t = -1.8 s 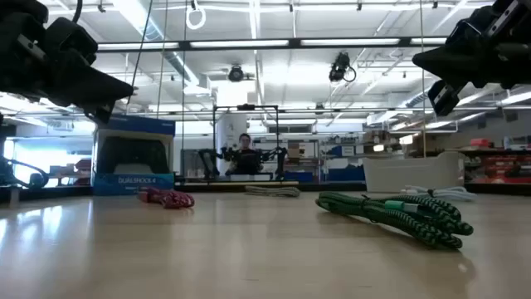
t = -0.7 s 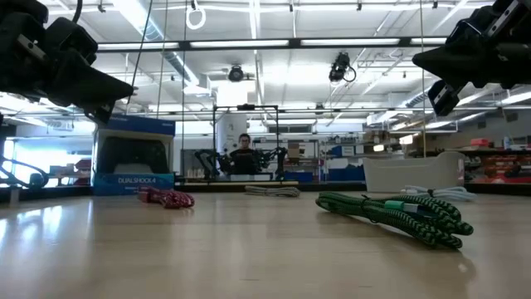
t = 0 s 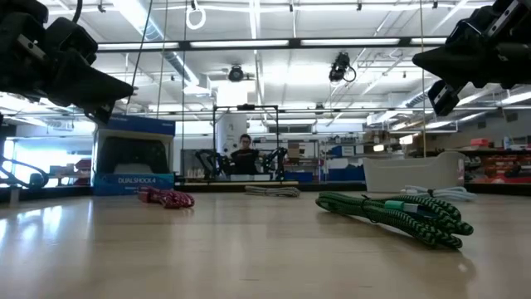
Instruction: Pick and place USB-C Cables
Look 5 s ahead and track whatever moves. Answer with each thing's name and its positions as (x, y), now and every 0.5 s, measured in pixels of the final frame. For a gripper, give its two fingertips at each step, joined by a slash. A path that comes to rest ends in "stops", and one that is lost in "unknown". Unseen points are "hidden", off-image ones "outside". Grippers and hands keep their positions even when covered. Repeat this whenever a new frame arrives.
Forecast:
robot's left gripper: (132, 91)/(130, 89) (132, 91)/(130, 89) (132, 91)/(130, 89) outside outside outside outside outside (139, 50)/(148, 43) (123, 83)/(136, 78) (112, 87)/(130, 81)
robot's right gripper: (414, 60)/(414, 61) (414, 60)/(414, 61) (414, 60)/(414, 61) (403, 54)/(402, 55) outside outside outside (273, 10)/(274, 16) (345, 125)/(350, 129) (293, 144)/(304, 150) (279, 175)/(288, 177)

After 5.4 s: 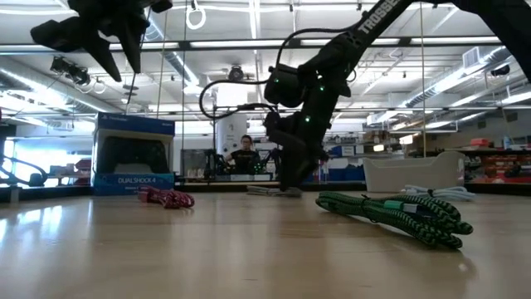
grey braided cable: (275, 191) (300, 147) (334, 125) (381, 133) (409, 139) hidden hidden hidden hidden hidden hidden
white cable: (438, 194) (438, 194) (438, 194) (438, 194) (438, 194) (438, 194) (438, 194) (438, 194) (438, 194) (440, 194) (401, 162)
robot's left gripper: (120, 81)/(139, 73) (113, 76)/(131, 66) (133, 71)/(149, 60) (162, 54)/(176, 38) (180, 43)/(193, 26) (187, 36)/(200, 19) (189, 38)/(201, 21) (173, 17)/outside (168, 15)/outside stops
robot's right gripper: (281, 190)/(290, 191) (312, 182)/(313, 182) (381, 108)/(381, 108) (425, 115)/(425, 115) (429, 134)/(430, 134) (418, 128)/(424, 130) (401, 112)/(409, 115) (443, 157)/(452, 156) (427, 183)/(440, 182) (437, 202)/(447, 201) (397, 163)/(398, 163)

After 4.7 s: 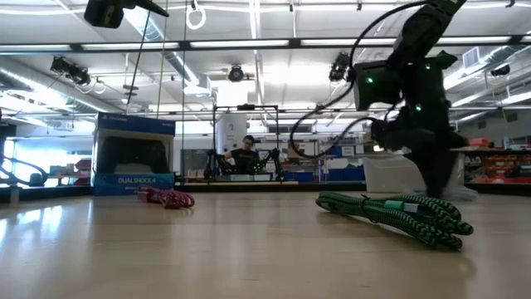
white cable: (441, 194) (390, 150) (400, 142) (400, 144) (398, 153) hidden hidden hidden hidden hidden hidden
robot's left gripper: (168, 15)/outside (168, 14)/outside (168, 14)/outside (168, 15)/outside (170, 8)/outside outside outside (165, 16)/outside (128, 39)/(129, 21) (124, 36)/(126, 17) (122, 35)/(126, 17)
robot's right gripper: (434, 199)/(437, 198) (388, 140)/(389, 140) (405, 138)/(405, 138) (400, 140)/(406, 140) (391, 140)/(403, 140) (362, 115)/(374, 126) (373, 75)/(383, 87) (360, 59)/(374, 78) (469, 90)/(500, 98) outside outside

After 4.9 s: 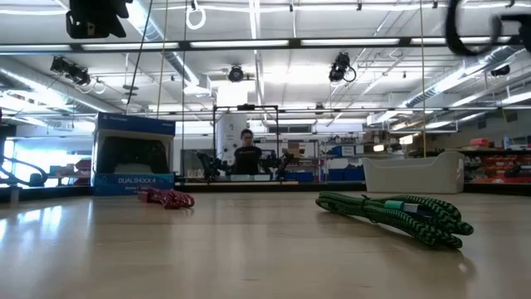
blue braided cable: hidden hidden hidden (523, 181) (427, 107) (410, 95) (412, 111) (408, 122) (409, 124) hidden hidden
robot's left gripper: (123, 36)/(126, 17) (108, 26)/(110, 4) (113, 16)/outside (120, 6)/outside outside outside outside outside outside stops
robot's right gripper: outside outside outside outside (411, 115)/(413, 116) (406, 100)/(408, 100) (411, 115)/(411, 115) (409, 126)/(409, 126) (407, 128)/(407, 128) (411, 132)/(412, 132) (407, 133)/(412, 132)

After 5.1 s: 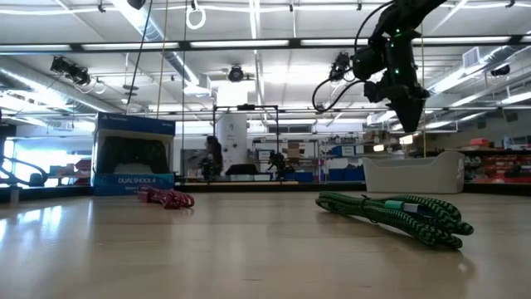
robot's left gripper: outside (191, 5)/outside (168, 33)/(175, 18) (155, 29)/(160, 13) (139, 46)/(143, 31) (113, 63)/(113, 50) (128, 101)/(119, 96) (153, 113)/(142, 112) (147, 125)/(136, 122) (153, 125)/(147, 120) (132, 138)/(123, 134)
robot's right gripper: (407, 133)/(413, 132) (379, 114)/(386, 117) (362, 100)/(370, 106) (331, 65)/(343, 79) (309, 25)/(320, 46) outside/(308, 23) (315, 0)/(325, 26) outside/(340, 22) outside/(347, 19) stops

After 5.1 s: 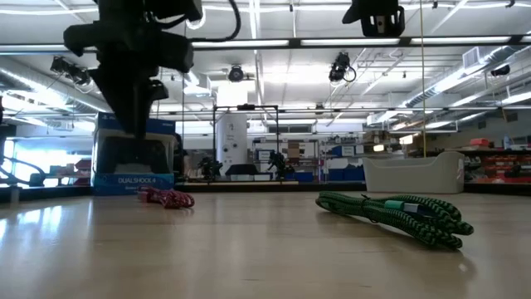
red braided cable: (166, 198) (166, 198) (166, 198) (166, 198) (166, 198) (166, 198) (166, 198) (167, 198) (172, 198) (181, 198) (200, 196)
robot's left gripper: (143, 137)/(134, 132) (149, 167)/(142, 164) (139, 190)/(132, 188) (136, 199)/(132, 197) (132, 198)/(132, 198) (155, 177)/(164, 173) (137, 181)/(169, 170) (135, 199)/(169, 189) (136, 213)/(170, 204) (136, 215)/(170, 207) (178, 186)/(206, 176)
robot's right gripper: outside/(347, 21) outside/(353, 14) outside/(354, 13) outside/(355, 11) outside/(357, 9) outside/(348, 20) (335, 25)/(342, 48) (330, 35)/(336, 56) (338, 32)/(344, 54) (337, 33)/(343, 55) (339, 29)/(345, 52)

